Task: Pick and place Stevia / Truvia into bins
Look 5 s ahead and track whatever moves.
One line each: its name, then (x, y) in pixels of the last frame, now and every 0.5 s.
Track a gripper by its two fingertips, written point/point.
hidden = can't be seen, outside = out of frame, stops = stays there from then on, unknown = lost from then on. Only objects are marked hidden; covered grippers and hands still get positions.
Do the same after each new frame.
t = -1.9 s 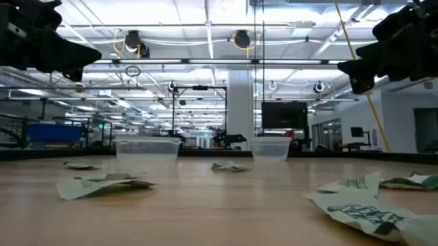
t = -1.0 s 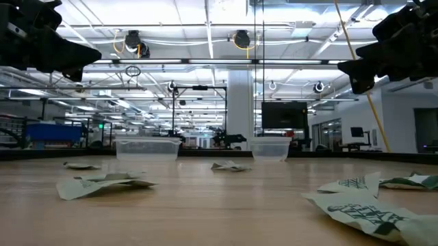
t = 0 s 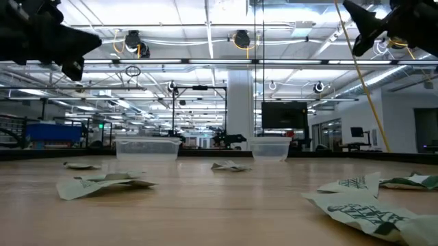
green and white sweetener packet: (411, 182) (411, 182) (411, 182) (409, 180) (405, 179) (387, 178) (374, 175) (372, 173) (370, 170) (361, 172) (353, 173)
robot's left gripper: (100, 39)/(98, 36) (107, 32)/(106, 30) (105, 18)/(104, 14) stops
robot's right gripper: outside/(341, 11) (362, 12)/(338, 31) outside/(388, 100) outside/(390, 174) outside/(398, 178) (374, 144)/(363, 141) (397, 143)/(373, 142) (413, 173)/(376, 167) (406, 173)/(381, 169) (398, 183)/(386, 181) (372, 156)/(350, 151)

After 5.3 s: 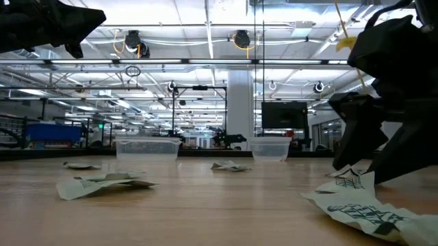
green and white sweetener packet: (352, 172) (348, 174) (340, 172) (313, 144) (282, 110) (266, 102) (263, 107) (263, 121) (265, 137) (269, 153) (270, 157)
robot's left gripper: (105, 15)/(103, 13) (105, 15)/(103, 12) (105, 15)/(103, 12) (105, 15)/(103, 12) (105, 15)/(103, 12) (105, 15)/(103, 13) (105, 15)/(103, 13) (105, 15)/(104, 13) (105, 17)/(104, 14) (106, 17)/(104, 14) (98, 2)/outside
robot's right gripper: (369, 181)/(340, 170) (351, 177)/(340, 173) (336, 167)/(336, 167) (308, 138)/(308, 138) (274, 82)/(274, 82) (263, 89)/(263, 89) (264, 96)/(264, 96) (260, 108)/(260, 108) (264, 128)/(264, 128) (263, 129)/(265, 128) (248, 119)/(251, 118)

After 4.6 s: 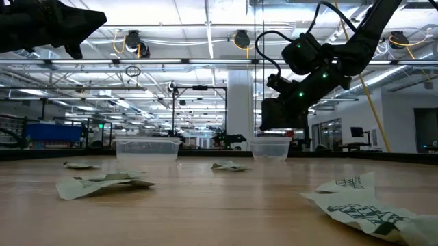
pale green sweetener packet: (81, 166) (81, 166) (81, 166) (81, 166) (81, 166) (81, 166) (83, 166) (86, 166) (89, 165) (94, 164) (119, 146)
robot's left gripper: (106, 17)/(104, 14) outside (107, 6)/(105, 3) (125, 18)/(119, 8) (152, 71)/(151, 59) (131, 122)/(133, 115) (94, 160)/(94, 163) (92, 172)/(92, 176) (94, 173)/(96, 175) (102, 170)/(102, 170) (134, 150)/(135, 150)
robot's right gripper: (263, 129)/(265, 128) (245, 115)/(248, 114) (248, 101)/(245, 97) (267, 93)/(259, 88) (274, 94)/(265, 90) (286, 85)/(274, 82) stops

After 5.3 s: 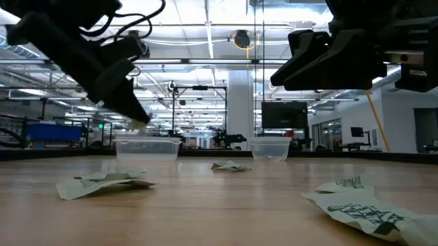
pale green Stevia packet: (349, 184) (349, 184) (349, 184) (349, 184) (349, 184) (349, 184) (349, 184) (344, 184) (334, 184) (311, 137) (280, 77)
pale green sweetener packet: (140, 123) (148, 122) (150, 136) (153, 150) (156, 156) stops
robot's left gripper: (150, 120)/(151, 120) (156, 122)/(158, 122) (154, 133)/(156, 132) (151, 138)/(161, 133) (186, 103)/(194, 90) (199, 48)/(199, 22) (197, 45)/(197, 17) stops
robot's right gripper: (284, 86)/(273, 83) (283, 86)/(273, 83) (279, 89)/(270, 87) (279, 89)/(270, 87) (303, 98)/(286, 93) (410, 164)/(357, 142) (392, 188)/(341, 159) (371, 195)/(338, 175) (360, 190)/(350, 184) (350, 174)/(349, 174) (287, 62)/(287, 62)

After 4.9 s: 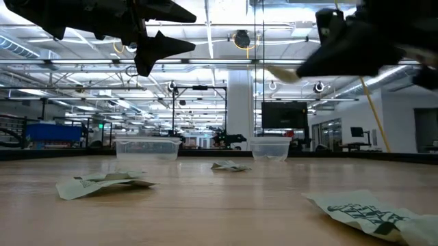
pale green Stevia packet: (283, 74) (266, 89) (259, 103) (262, 125) (265, 146) (267, 152) stops
robot's left gripper: (196, 46)/(197, 19) (196, 46)/(197, 19) (196, 46)/(196, 19) (196, 46)/(197, 19) (196, 45)/(196, 17) (195, 39)/(193, 12) (176, 39)/(170, 13) (219, 78)/(225, 68) (233, 139)/(244, 143) (234, 163)/(245, 170) (240, 171)/(247, 175)
robot's right gripper: (296, 72)/(296, 72) (264, 80)/(264, 80) (267, 101)/(267, 101) (271, 125)/(271, 125) (272, 134)/(275, 134) (249, 105)/(252, 108) (252, 59)/(250, 65) (267, 30)/(260, 39) outside/(278, 11) (288, 2)/(279, 13) (289, 4)/(279, 15)

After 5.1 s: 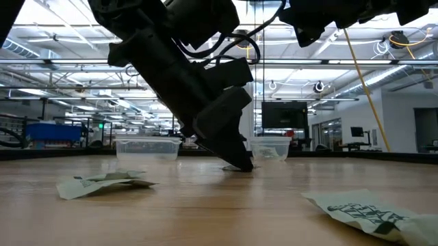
pale green sweetener packet: (240, 167) (222, 149) (203, 132) (183, 124) (161, 130) (148, 136) (148, 142) (148, 147) stops
robot's left gripper: (241, 171)/(246, 174) (233, 166)/(235, 167) (210, 134)/(211, 135) (187, 118)/(188, 119) (161, 130)/(163, 130) (158, 133)/(164, 132) (167, 127)/(178, 124) (196, 97)/(206, 85) (209, 42)/(211, 17) stops
robot's right gripper: (289, 4)/(279, 15) (289, 5)/(280, 15) (290, 7)/(281, 18) (291, 12)/(282, 22) (290, 10)/(282, 20) (291, 12)/(282, 21) (295, 22)/(286, 31) (327, 60)/(306, 61) (372, 161)/(339, 147) (389, 147)/(344, 136) outside/(373, 114)

